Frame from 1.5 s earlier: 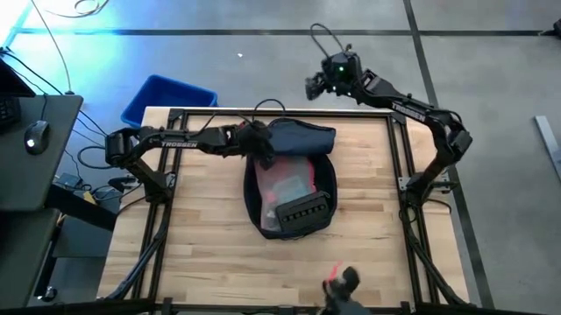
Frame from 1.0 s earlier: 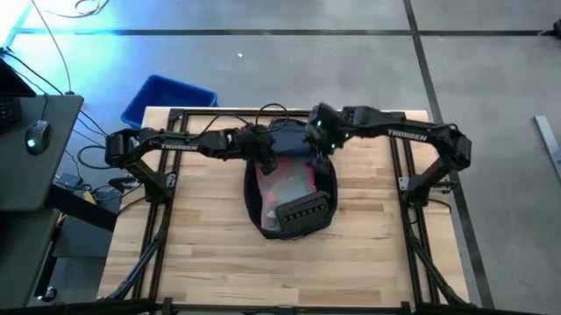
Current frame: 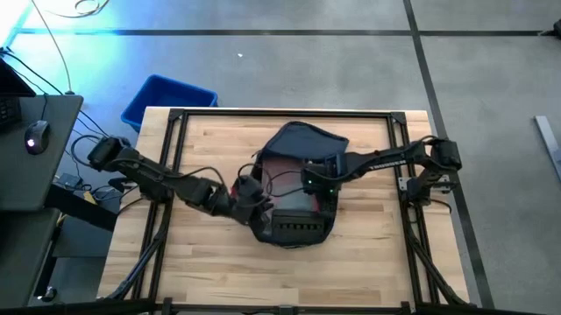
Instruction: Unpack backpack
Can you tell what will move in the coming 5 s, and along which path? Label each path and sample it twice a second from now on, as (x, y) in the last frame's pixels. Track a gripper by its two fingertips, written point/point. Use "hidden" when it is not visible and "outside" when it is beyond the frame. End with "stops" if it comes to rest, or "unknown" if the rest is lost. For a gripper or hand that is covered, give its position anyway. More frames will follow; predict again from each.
dark navy backpack: (298, 184) (300, 186) (301, 188) (305, 188) (310, 187) (313, 187) (315, 188) (321, 191) (326, 194) stops
translucent pouch with pink zippers: (289, 194) (290, 195) (292, 196) (295, 195) (298, 195) (300, 194) (301, 195) (304, 196) stops
pink coiled cable: (283, 176) (284, 176) (285, 176) (290, 176) (296, 176) (300, 176) (300, 176) (305, 177) (310, 179) stops
robot's left gripper: (271, 201)/(273, 204) (272, 249)/(272, 249) (279, 251)/(279, 251) (276, 251)/(276, 251) (279, 242)/(279, 242) (275, 239)/(275, 239) (276, 249)/(276, 249) (282, 239)/(282, 239) (278, 239)/(278, 239) (281, 247)/(281, 247) (283, 237)/(283, 237)
robot's right gripper: (318, 200)/(318, 199) (293, 204)/(293, 204) (291, 217)/(291, 217) (295, 205)/(295, 205) (298, 214)/(298, 214) (297, 209)/(297, 209) (321, 213)/(321, 213) (321, 226)/(321, 226) (323, 218)/(323, 216) (322, 228)/(325, 220) (306, 228)/(310, 221)

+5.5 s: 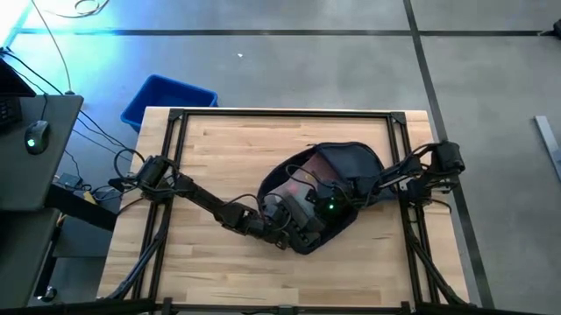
dark navy backpack: (325, 193) (325, 193) (323, 195) (324, 195) (324, 195) (277, 184) (268, 185) (267, 187) (267, 188) (267, 188) (266, 193)
black rectangular network switch: (296, 221) (295, 222) (288, 215) (316, 192) (349, 161) (360, 149) (357, 156) (352, 145) stops
translucent pouch with pink zippers: (306, 194) (306, 194) (308, 199) (307, 201) (307, 201) (265, 191) (262, 196) (262, 200) (263, 201) (263, 202) (262, 208)
pink coiled cable: (310, 175) (310, 175) (311, 177) hidden (313, 179) (267, 170) (259, 176) (256, 180) (256, 181) (256, 181) (253, 187)
robot's left gripper: (284, 232)/(284, 232) (275, 236)/(275, 236) (247, 230)/(247, 230) (273, 192)/(273, 192) (278, 181)/(278, 181) (221, 181)/(221, 181) (219, 211)/(219, 211) (224, 223)/(224, 223) (229, 226)/(229, 226) (229, 227)/(229, 227) (225, 237)/(225, 237)
robot's right gripper: (301, 232)/(305, 226) (299, 229)/(301, 226) (293, 222)/(296, 216) (322, 197)/(327, 190) (353, 164)/(360, 158) (363, 155)/(370, 149) (356, 157)/(363, 153) (352, 147)/(359, 144) (351, 151)/(360, 146) (356, 148)/(368, 140) (304, 213)/(306, 199)

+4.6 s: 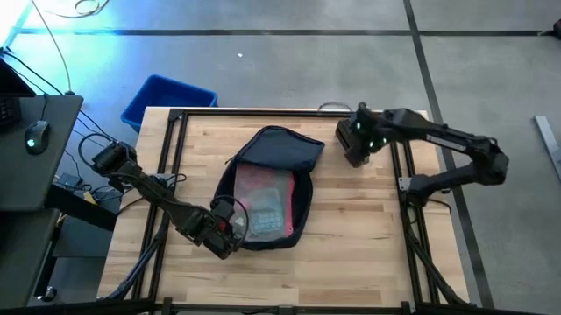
dark navy backpack: (267, 188) (266, 194) (264, 199) (256, 211) (258, 210) (258, 210) (265, 209) (267, 213) (269, 217) (274, 215) (277, 208)
translucent pouch with pink zippers: (263, 202) (262, 209) (260, 216) (251, 226) (252, 226) (252, 226) (261, 227) (265, 230) (268, 233) (271, 231) (271, 225)
pink coiled cable: (256, 181) (253, 188) (250, 195) (245, 204) (245, 204) (245, 205) (251, 208) (253, 210) (256, 213) (260, 212) (262, 206)
robot's left gripper: (229, 228)/(229, 228) (228, 241)/(228, 241) (221, 255)/(221, 255) (214, 259)/(214, 259) (238, 242)/(238, 242) (213, 250)/(213, 250) (235, 257)/(235, 257) (241, 257)/(241, 257) (252, 264)/(252, 264) (247, 264)/(247, 264) (244, 256)/(244, 256)
robot's right gripper: (351, 157)/(361, 148) (294, 220)/(295, 206) (253, 234)/(251, 220) (238, 255)/(233, 241) (254, 258)/(248, 240) (255, 265)/(251, 246) (247, 267)/(242, 248) (255, 270)/(251, 251) (252, 269)/(253, 252) (253, 260)/(254, 251) (255, 250)/(257, 240)

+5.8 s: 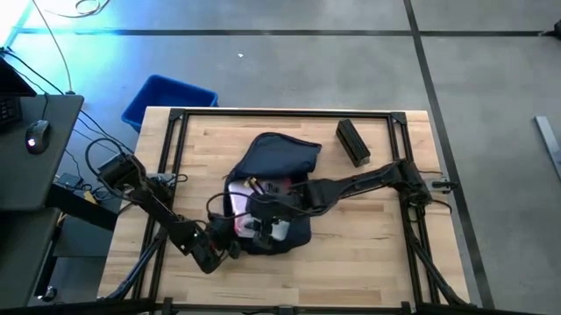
dark navy backpack: (270, 194) (270, 194) (274, 190) (266, 176) (259, 170) (251, 167) (242, 164) (240, 164) (238, 165) (243, 166) (239, 185)
translucent pouch with pink zippers: (260, 209) (255, 191) (259, 200) (261, 191) (298, 187) (303, 193) (296, 201) (298, 207) (298, 206) (302, 206) (310, 210)
pink coiled cable: (254, 195) hidden hidden hidden hidden hidden (302, 179) (305, 182) (306, 182) (304, 183) (304, 187)
robot's left gripper: (238, 235)/(238, 235) (252, 242)/(252, 242) (263, 246)/(263, 246) (247, 230)/(247, 230) (225, 213)/(225, 213) (204, 204)/(204, 204) (206, 208)/(208, 210) (230, 222)/(232, 226) (251, 224)/(254, 228) (252, 214)/(254, 217) (271, 250)/(271, 250)
robot's right gripper: (247, 224)/(249, 214) (231, 183)/(237, 176) (232, 193)/(237, 185) (232, 183)/(237, 174) (286, 178)/(290, 168) (293, 202)/(298, 193) (262, 208)/(268, 202) (268, 230)/(275, 212) (309, 253)/(313, 242) (311, 256)/(315, 250) (309, 253)/(312, 249)

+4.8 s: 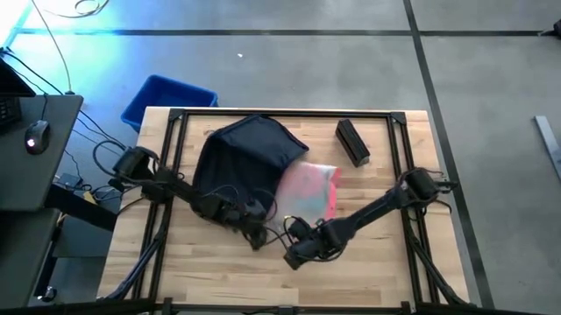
dark navy backpack: (245, 167) (230, 213) (220, 198) (221, 195) (221, 185) (225, 170) stops
translucent pouch with pink zippers: (304, 207) (318, 216) (316, 214) (315, 210) (317, 213) (327, 222) (333, 225) (335, 225) (329, 223) (317, 219) (305, 215)
pink coiled cable: (302, 184) (306, 192) (305, 192) (304, 194) (306, 197) (310, 212) (313, 218) (316, 218) (314, 218) (308, 217) (302, 216)
robot's left gripper: (267, 235)/(267, 235) (271, 235)/(271, 235) (251, 215)/(251, 215) (239, 231)/(239, 231) (218, 214)/(218, 214) (243, 222)/(243, 222) (273, 236)/(270, 241) (291, 230)/(286, 237) (299, 243)/(298, 244) (298, 231)/(298, 231) (283, 236)/(283, 236)
robot's right gripper: (296, 247)/(300, 243) (346, 253)/(348, 248) (321, 263)/(324, 259) (311, 258)/(313, 254) (316, 261)/(319, 256) (354, 267)/(356, 263) (338, 279)/(341, 275) (338, 289)/(341, 284) (337, 284)/(340, 280) (336, 278)/(339, 274) (337, 223)/(340, 219)

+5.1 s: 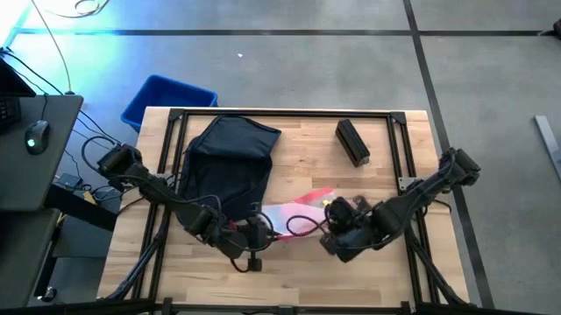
translucent pouch with pink zippers: (302, 214) (304, 216) (301, 216) (295, 216) (289, 212) (284, 211) (287, 215) stops
pink coiled cable: (301, 216) (302, 217) (301, 217) (297, 216) (291, 213) (287, 212) (299, 239) (301, 262) hidden hidden hidden
robot's left gripper: (282, 235)/(282, 235) (288, 232)/(288, 232) (286, 239)/(286, 239) (272, 239)/(272, 239) (251, 231)/(251, 231) (245, 241)/(245, 241) (245, 241)/(245, 252) (270, 246)/(269, 258) (269, 250)/(269, 262) (269, 247)/(269, 259) (266, 235)/(268, 244)
robot's right gripper: (327, 223)/(331, 219) (293, 244)/(297, 238) (284, 239)/(286, 236) (302, 240)/(302, 240) (333, 237)/(333, 237) (345, 236)/(345, 236) (345, 239)/(350, 232) (315, 282)/(317, 270) (303, 268)/(304, 249) (303, 264)/(305, 247) (308, 275)/(310, 264)

